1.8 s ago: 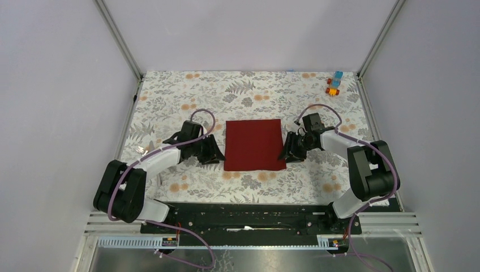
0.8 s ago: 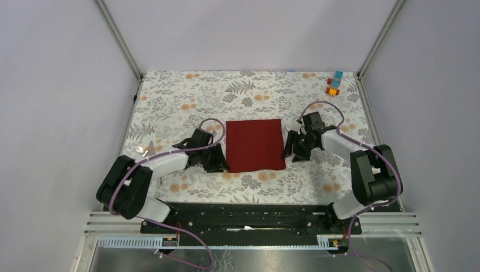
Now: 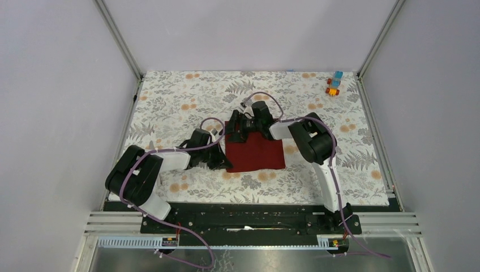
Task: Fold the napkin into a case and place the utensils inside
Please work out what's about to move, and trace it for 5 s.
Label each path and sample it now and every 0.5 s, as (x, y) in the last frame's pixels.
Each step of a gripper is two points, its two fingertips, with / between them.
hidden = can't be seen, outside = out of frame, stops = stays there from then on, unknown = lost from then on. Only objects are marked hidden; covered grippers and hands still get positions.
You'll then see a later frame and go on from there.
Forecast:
robot's left gripper: (232, 166)/(232, 166) (232, 166)/(232, 166) (231, 162)/(232, 161) (233, 159)/(233, 159) (232, 159)/(232, 159) (230, 155)/(233, 153) (234, 152)/(237, 150) (234, 141)/(240, 138) (231, 160)/(241, 155) (228, 168)/(234, 165) (230, 171)/(233, 170)
robot's right gripper: (219, 135)/(226, 141) (211, 121)/(218, 127) (227, 102)/(235, 110) (248, 115)/(254, 123) (264, 108)/(268, 118) (277, 107)/(286, 115) (266, 154)/(272, 159) (270, 154)/(278, 159) (278, 161)/(288, 166) (287, 165)/(293, 167) (287, 167)/(291, 168)

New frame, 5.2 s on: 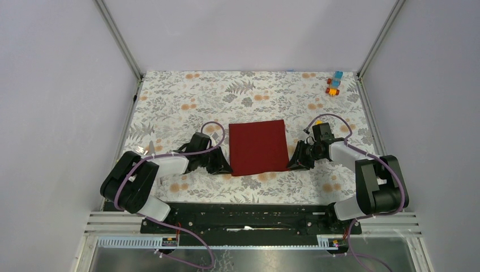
robot's right gripper: (287, 167)/(291, 168) (287, 167)/(291, 168) (287, 165)/(291, 166) (287, 164)/(291, 166) (286, 163)/(290, 165) (286, 162)/(290, 164) (284, 161)/(288, 163) (285, 165)/(289, 166) (286, 165)/(286, 165) (247, 140)/(247, 140) (234, 129)/(234, 129)

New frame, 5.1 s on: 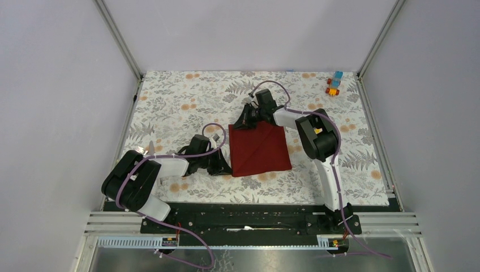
robot's left gripper: (232, 173)/(233, 173) (232, 173)/(233, 173) (228, 174)/(232, 173) (229, 152)/(231, 151) (240, 133)/(240, 133) (238, 131)/(238, 131) stops
robot's right gripper: (233, 128)/(233, 128) (232, 128)/(232, 128) (229, 119)/(238, 123) (261, 122)/(270, 128) (258, 117)/(265, 124) (270, 112)/(276, 119) (226, 148)/(232, 152) (222, 169)/(227, 173) (224, 170)/(235, 168) (232, 172)/(241, 168) (228, 170)/(237, 165)

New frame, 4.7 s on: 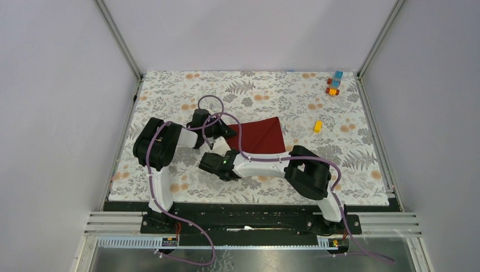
dark red cloth napkin: (257, 147) (257, 147) (257, 147) (258, 147) (258, 147) (257, 147) (257, 147) (241, 147) (206, 147) (217, 158) (224, 161)
robot's left gripper: (236, 133)/(236, 133) (236, 133)/(236, 133) (235, 134)/(235, 134) (235, 134)/(235, 134) (214, 128)/(223, 117) (226, 148)/(230, 138) (227, 138)/(228, 136) (221, 134)/(221, 134) (188, 111)/(188, 111) (232, 136)/(232, 136) (245, 132)/(259, 130)
robot's right gripper: (232, 172)/(241, 166) (227, 169)/(236, 164) (228, 170)/(236, 166) (232, 165)/(232, 165) (237, 167)/(237, 167) (235, 163)/(235, 163) (235, 163)/(235, 163) (227, 167)/(227, 167) (187, 156)/(187, 156) (240, 168)/(240, 168) (252, 173)/(256, 177)

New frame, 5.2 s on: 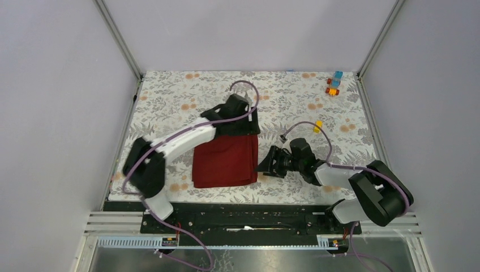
robot's left gripper: (243, 132)/(259, 131) (242, 164)/(254, 165) (252, 164)/(255, 164) (248, 158)/(263, 161) (211, 131)/(217, 127) (212, 132)/(216, 129) (210, 130)/(213, 127) (208, 130)/(212, 126) (207, 134)/(210, 131) (207, 128)/(213, 122) (213, 147)/(222, 140)
robot's right gripper: (255, 169)/(263, 173) (255, 145)/(262, 149) (255, 139)/(257, 139) (259, 136)/(267, 139) (255, 132)/(258, 133) (255, 132)/(255, 132) (260, 130)/(261, 130) (252, 132)/(255, 133) (256, 131)/(256, 131) (259, 131)/(269, 132) (254, 177)/(257, 177)

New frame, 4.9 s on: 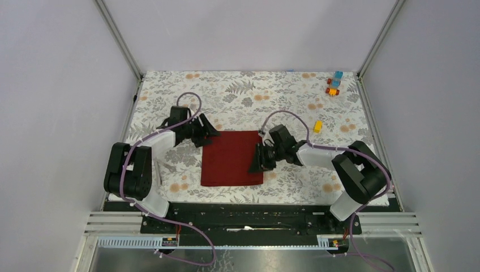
dark red cloth napkin: (233, 159) (238, 159) (242, 157) (245, 155) (247, 155) (247, 155) (247, 155) (248, 154) (250, 153) (251, 151) (254, 151)
robot's left gripper: (212, 141)/(220, 134) (213, 147)/(222, 140) (221, 135)/(228, 128) (211, 126)/(223, 118) (176, 127)/(191, 118) (171, 132)/(186, 122) (171, 132)/(186, 123) (171, 132)/(186, 123) (181, 138)/(194, 128) (208, 152)/(214, 139) (219, 145)/(223, 136)
robot's right gripper: (249, 171)/(252, 171) (258, 174)/(264, 175) (260, 159)/(266, 161) (264, 148)/(280, 146) (215, 175)/(228, 171) (216, 178)/(225, 176) (219, 179)/(227, 177) (225, 178)/(228, 177) (231, 176)/(231, 176) (234, 168)/(234, 168) (238, 166)/(238, 166)

